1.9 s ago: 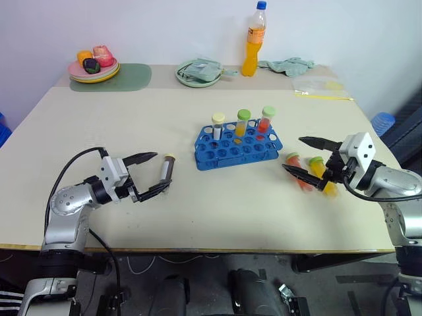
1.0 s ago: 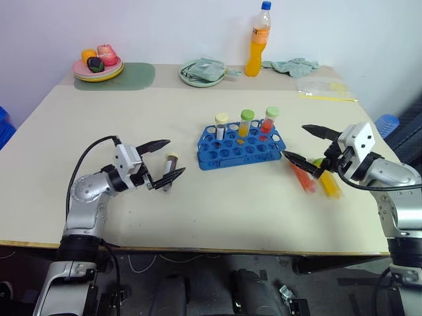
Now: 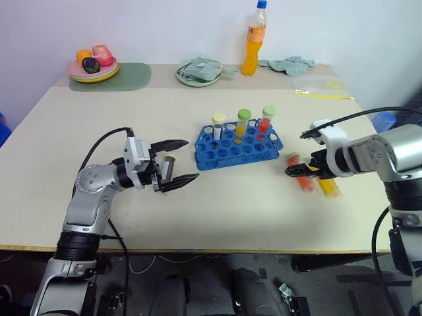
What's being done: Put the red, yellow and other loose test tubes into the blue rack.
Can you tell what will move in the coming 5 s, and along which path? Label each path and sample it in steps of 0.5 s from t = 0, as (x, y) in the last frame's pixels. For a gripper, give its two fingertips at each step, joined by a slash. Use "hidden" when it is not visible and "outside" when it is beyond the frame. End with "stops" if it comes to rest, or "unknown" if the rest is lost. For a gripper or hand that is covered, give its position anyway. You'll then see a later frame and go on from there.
red test tube with green cap: (299, 172) (299, 172) (295, 172) (275, 171) (273, 132) (270, 124) (271, 126) (272, 126) (272, 130) (270, 137) (270, 138)
left gripper: (189, 142)/(200, 174) (188, 149)/(199, 180) (187, 152)/(199, 184) (184, 150)/(197, 181) (181, 141)/(193, 172) (179, 138)/(191, 169) stops
right gripper: (290, 168)/(285, 172) (286, 168)/(282, 173) (281, 168)/(276, 173) (267, 165)/(263, 171) (277, 122)/(265, 126) (278, 115)/(263, 118) (278, 118)/(264, 119) (280, 120)/(266, 120) (281, 124)/(266, 124) (285, 122)/(260, 126) (307, 113)/(279, 121)

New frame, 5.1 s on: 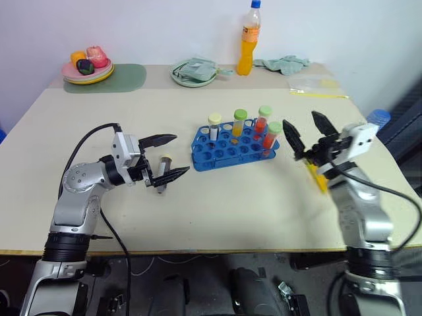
yellow test tube with green cap: (320, 175) (318, 173) (322, 176) (318, 176) (310, 170) (264, 145) (250, 127) (247, 129) stops
left gripper: (177, 136)/(190, 167) (187, 142)/(198, 174) (184, 143)/(196, 174) (182, 143)/(196, 174) (182, 143)/(196, 174) (181, 140)/(195, 171) (178, 138)/(193, 168) stops
right gripper: (312, 111)/(284, 119) (328, 159)/(305, 169) (306, 165)/(300, 170) (317, 169)/(304, 177) (309, 162)/(302, 173) (268, 144)/(258, 152) (258, 127)/(242, 127) (255, 128)/(239, 129) stops

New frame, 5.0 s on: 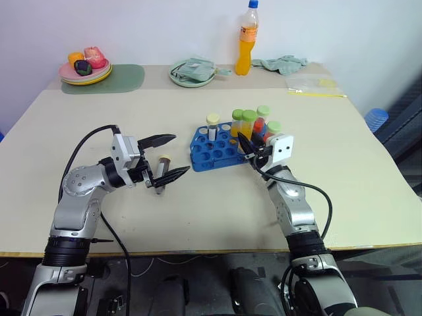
yellow test tube with green cap: (245, 132) (243, 143) (245, 143) (245, 143) (247, 143) (247, 143) (247, 143) (247, 143) (246, 143) (251, 143) (251, 144)
dark test tube with cream cap: (163, 174) (163, 174) (163, 174) (163, 174) (165, 174) (165, 174) (165, 174) (165, 174) (163, 171) (170, 142) (202, 139)
left gripper: (176, 136)/(191, 167) (176, 135)/(190, 166) (171, 133)/(187, 163) (148, 133)/(166, 155) (152, 154)/(158, 157) (154, 164)/(158, 169) (164, 167)/(167, 173) (169, 170)/(172, 177) (165, 169)/(168, 174) (168, 141)/(175, 149) (199, 135)/(207, 144)
right gripper: (253, 131)/(238, 132) (251, 134)/(232, 138) (262, 142)/(241, 159) (279, 159)/(268, 188) (270, 146)/(260, 177) (258, 149)/(249, 179) (253, 149)/(243, 179) (253, 148)/(243, 178) (253, 148)/(243, 177) (270, 144)/(254, 171) (276, 143)/(259, 168)

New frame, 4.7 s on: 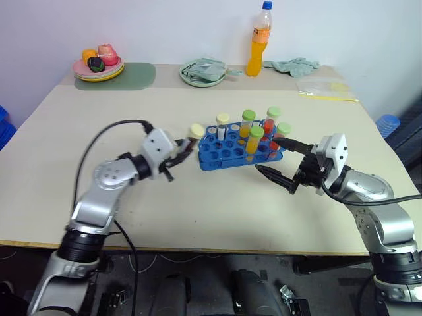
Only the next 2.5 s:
dark test tube with cream cap: (189, 143) (210, 137) (224, 136) (224, 140) (223, 143) (224, 147)
left gripper: (187, 139)/(194, 146) (206, 133)/(215, 142) (219, 132)/(229, 143) (220, 139)/(231, 148) (213, 140)/(228, 151) (194, 142)/(214, 163)
right gripper: (272, 139)/(255, 165) (279, 146)/(262, 170) (285, 149)/(266, 172) (286, 145)/(267, 168) (287, 141)/(267, 165) (288, 145)/(269, 167)

